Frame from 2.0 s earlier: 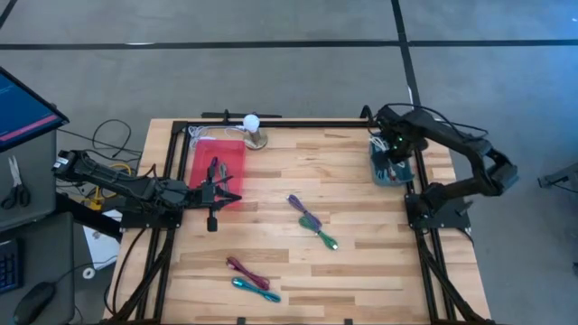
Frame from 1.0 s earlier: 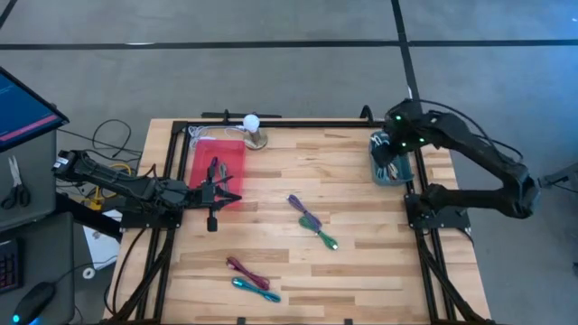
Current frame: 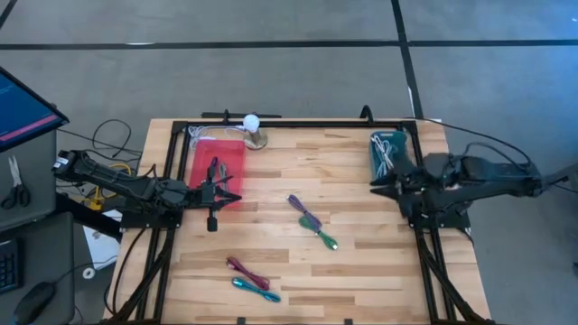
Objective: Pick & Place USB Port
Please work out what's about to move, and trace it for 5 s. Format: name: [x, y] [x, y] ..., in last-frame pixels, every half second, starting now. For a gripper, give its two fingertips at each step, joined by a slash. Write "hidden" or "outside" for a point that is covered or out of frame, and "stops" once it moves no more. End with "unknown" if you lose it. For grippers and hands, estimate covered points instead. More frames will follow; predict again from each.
robot's left gripper: [242, 197]/[242, 198] [243, 198]/[243, 199] [243, 198]/[243, 198] [243, 197]/[243, 198] [244, 195]/[244, 196] [254, 208]/[254, 208] [262, 232]/[262, 232] [251, 250]/[251, 250] [249, 256]/[249, 256] [255, 263]/[255, 264] [252, 264]/[251, 273]
robot's right gripper: [370, 191]/[370, 185] [361, 206]/[360, 199] [358, 205]/[357, 199] stops

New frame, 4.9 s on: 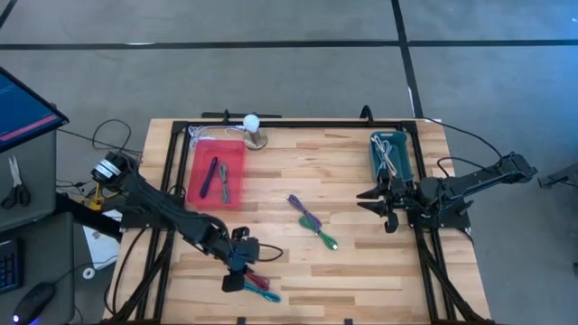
maroon bundled USB cable: [248, 274] [248, 273] [249, 272] [250, 268] [247, 244] [239, 205] [230, 166] [225, 162] [222, 169] stops
robot's left gripper: [253, 264]/[252, 271] [249, 266]/[248, 278] [248, 267]/[247, 278] [247, 272]/[247, 273] [257, 244]/[257, 245] [245, 178]/[245, 178] [228, 155]/[229, 156] [225, 168]/[226, 169] [222, 170]/[223, 170] [219, 170]/[221, 171] [226, 168]/[230, 171]

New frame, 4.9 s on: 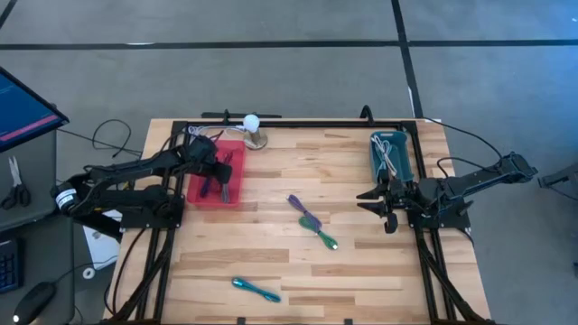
robot's left gripper: [220, 167]/[225, 169] [240, 160]/[243, 163] [256, 185]/[257, 191] [264, 221]/[263, 228] [268, 231]/[267, 238] [246, 216]/[245, 218] [228, 210]/[228, 211] [226, 210]/[226, 211] [228, 203]/[228, 203] stops
robot's right gripper: [357, 204]/[356, 197] [357, 204]/[356, 197] [357, 204]/[356, 197] [357, 204]/[356, 197] [357, 204]/[356, 198] [356, 200]/[356, 195] [342, 201]/[343, 195] [324, 209]/[328, 197] [305, 210]/[312, 201] [300, 215]/[307, 207] [303, 211]/[304, 210]

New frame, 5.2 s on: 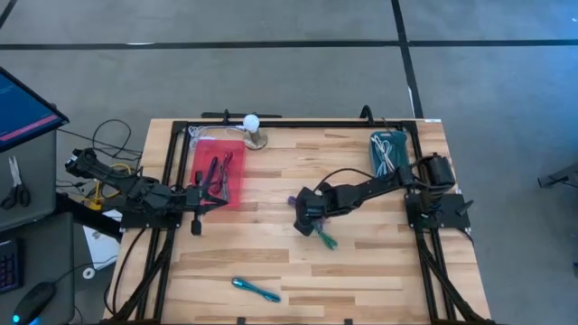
purple bundled USB cable: [307, 210] [326, 181] [360, 159] [373, 152] [386, 145] [387, 155] [388, 160] stops
robot's right gripper: [304, 210]/[304, 209] [317, 182]/[317, 182] [364, 159]/[364, 159] [382, 152]/[382, 152] [384, 145]/[384, 145] [386, 148]/[386, 148] [384, 151]/[386, 150] [380, 152]/[386, 151] [348, 156]/[350, 151] [356, 173]/[356, 166] [355, 198]/[353, 191]

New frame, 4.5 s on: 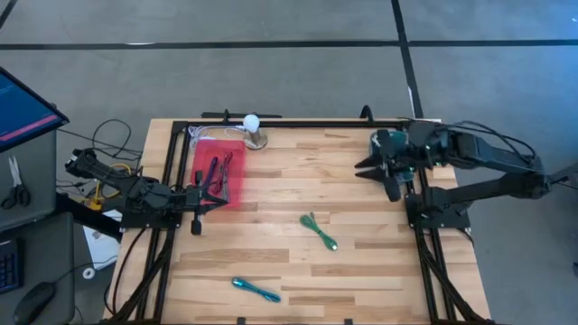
robot's left gripper: [228, 202]/[228, 203] [228, 202]/[228, 203] [228, 202]/[228, 203] [229, 203]/[229, 203] [238, 214]/[238, 215] [254, 229]/[254, 229] [256, 244]/[255, 244] [255, 259]/[255, 259] [257, 257]/[257, 257] [258, 259]/[257, 260] [261, 260]/[261, 261]
robot's right gripper: [356, 173]/[356, 166] [355, 198]/[353, 191] [361, 211]/[358, 204] [363, 219]/[360, 212] stops

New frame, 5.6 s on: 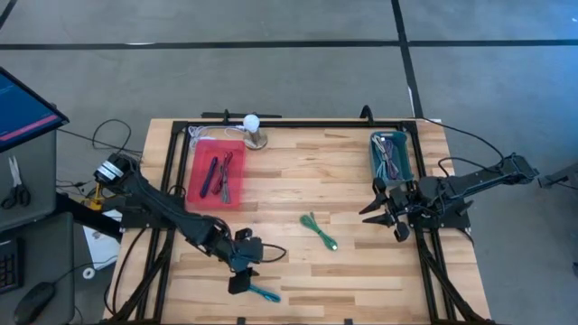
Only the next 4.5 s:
teal bundled USB cable: [256, 290] [256, 290] [256, 290] [255, 270] [253, 245] [243, 221] [227, 197] [212, 173] [206, 168] [206, 174]
robot's left gripper: [258, 264]/[257, 274] [253, 272]/[254, 284] [251, 282]/[252, 293] [249, 283]/[249, 284] [258, 265]/[258, 266] [242, 201]/[242, 201] [220, 169]/[220, 170] [208, 165]/[209, 166] [204, 168]/[205, 168] [204, 168]/[208, 170]

